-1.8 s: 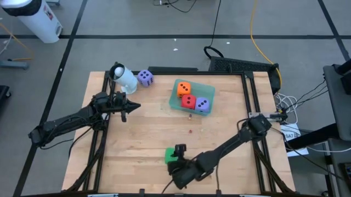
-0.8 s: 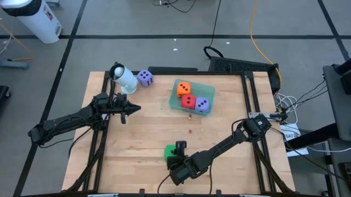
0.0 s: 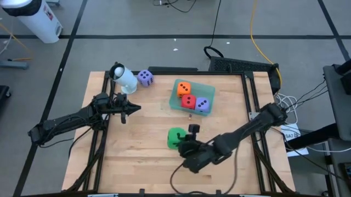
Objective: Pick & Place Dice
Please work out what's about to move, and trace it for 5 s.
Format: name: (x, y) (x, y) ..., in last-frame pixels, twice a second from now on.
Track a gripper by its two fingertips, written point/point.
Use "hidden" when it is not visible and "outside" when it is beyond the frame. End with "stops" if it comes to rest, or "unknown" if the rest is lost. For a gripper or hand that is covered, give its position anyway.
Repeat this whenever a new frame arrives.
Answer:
green die: (177, 138) (186, 133) (195, 127) (200, 124) (200, 103) (201, 89) (200, 88) (201, 87) (202, 90) stops
robot's right gripper: (178, 142)/(179, 138) (189, 134)/(189, 131) (203, 126)/(203, 124) (208, 123)/(208, 122) (207, 103)/(207, 102) (203, 86)/(203, 86) (199, 84)/(200, 84) (198, 86)/(198, 85) (199, 92)/(199, 91) (200, 96)/(201, 89) (184, 98)/(186, 90)

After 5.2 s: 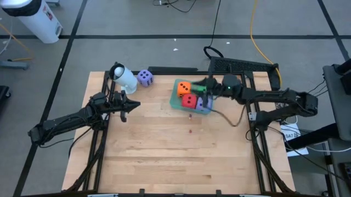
robot's left gripper: (140, 103)/(141, 104) (140, 103)/(141, 104) (141, 105)/(141, 107) (142, 112)/(142, 113) (142, 118)/(142, 118) (140, 104)/(140, 104) (141, 105)/(141, 105) (143, 109)/(143, 110) (142, 108)/(142, 108) (149, 84)/(150, 84) (146, 76)/(146, 76)
robot's right gripper: (189, 92)/(190, 86) (190, 100)/(190, 98) (190, 103)/(190, 103) (189, 115)/(189, 115) (189, 119)/(189, 119) (189, 119)/(189, 119) (190, 122)/(190, 121) (190, 130)/(190, 130) (192, 134)/(192, 134) (194, 131)/(194, 131) (195, 133)/(195, 133)

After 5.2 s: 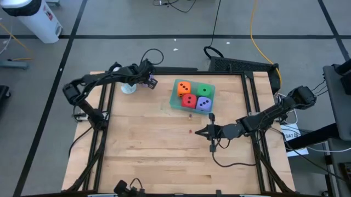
purple die: (147, 79) (154, 86) (160, 86) (165, 83) (165, 84) (164, 93) (163, 115) (162, 129) stops
robot's left gripper: (146, 77)/(146, 77) (149, 90)/(149, 90) (154, 87)/(154, 87) (161, 73)/(161, 73) (164, 71)/(164, 71) (164, 85)/(164, 85) (161, 105)/(161, 105) (162, 120)/(162, 120) (145, 112)/(145, 112) (143, 114)/(144, 115) (144, 117)/(144, 117)
robot's right gripper: (195, 133)/(195, 133) (194, 133)/(194, 133) (194, 133)/(194, 132) (194, 132)/(194, 132) (194, 131)/(194, 131) (193, 130)/(193, 130) (193, 130)/(193, 130) (193, 130)/(193, 130) (190, 129)/(191, 127) (171, 142)/(170, 135) (164, 141)/(163, 131)

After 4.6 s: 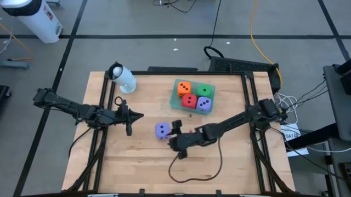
purple die: (162, 131) (162, 131) (162, 130) (162, 131) (163, 130) (166, 128) (175, 105) (178, 98) stops
robot's left gripper: (144, 115)/(144, 115) (144, 116)/(144, 116) (144, 116)/(144, 116) (144, 117)/(144, 117) (144, 118)/(144, 118) (143, 122)/(143, 122) stops
robot's right gripper: (168, 143)/(166, 135) (165, 139)/(164, 130) (164, 137)/(163, 130) (164, 134)/(164, 131) (164, 132)/(164, 131) (168, 133)/(168, 132) (179, 104)/(179, 104) (178, 96)/(178, 96) (176, 95)/(176, 95) (181, 93)/(181, 93) (186, 91)/(186, 91)

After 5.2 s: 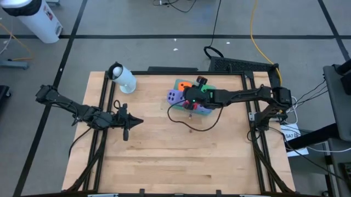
green die: (205, 92) (205, 92) (205, 92) (204, 93) (204, 95) (205, 95) (206, 97) (206, 100) (206, 102) stops
purple die: (175, 98) (175, 98) (175, 97) (173, 97) (173, 98) (175, 100) (176, 104) (177, 107) (178, 110) (179, 111) (179, 113)
teal plastic container: (193, 97) (193, 97) (193, 97) (191, 97) (191, 98) (193, 100) (194, 103) (194, 105) (194, 107) stops
orange die: (184, 89) (184, 89) (184, 89) (184, 89) (184, 89) (185, 91) (186, 93) (186, 96) (186, 98) stops
red die: (190, 102) (190, 102) (191, 102) (190, 102) (189, 103) (191, 105) (192, 108) (193, 111) (194, 114) stops
purple die: (204, 105) (204, 105) (204, 105) (203, 106) (202, 107) (205, 108) (206, 111) (207, 114) (208, 116) stops
robot's right gripper: (188, 87)/(188, 87) (174, 94)/(174, 94) (173, 92)/(173, 92) (178, 96)/(178, 96) (180, 98)/(180, 98) (184, 100)/(184, 100) (187, 102)/(187, 102) (188, 106)/(188, 106) (180, 103)/(180, 103) (178, 108)/(178, 108) (180, 114)/(180, 114)

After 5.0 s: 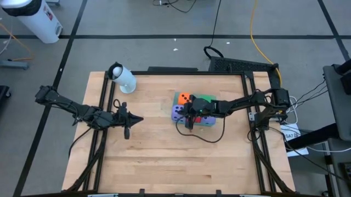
robot's left gripper: (143, 119)/(143, 119) (143, 119)/(143, 119) (143, 119)/(143, 119) (143, 119)/(143, 119) (143, 119)/(143, 119) (141, 117)/(141, 117) (139, 117)/(139, 117) (134, 117)/(134, 117) (134, 117)/(134, 117) (132, 113)/(132, 113) (132, 112)/(132, 112)
robot's right gripper: (181, 115)/(181, 115) (187, 120)/(187, 120) (189, 120)/(189, 120) (183, 115)/(183, 114) (191, 118)/(190, 113) (208, 116)/(208, 116) (209, 119)/(209, 119) (209, 119)/(209, 119) (209, 119)/(209, 119) (208, 121)/(208, 121) (208, 129)/(208, 129)

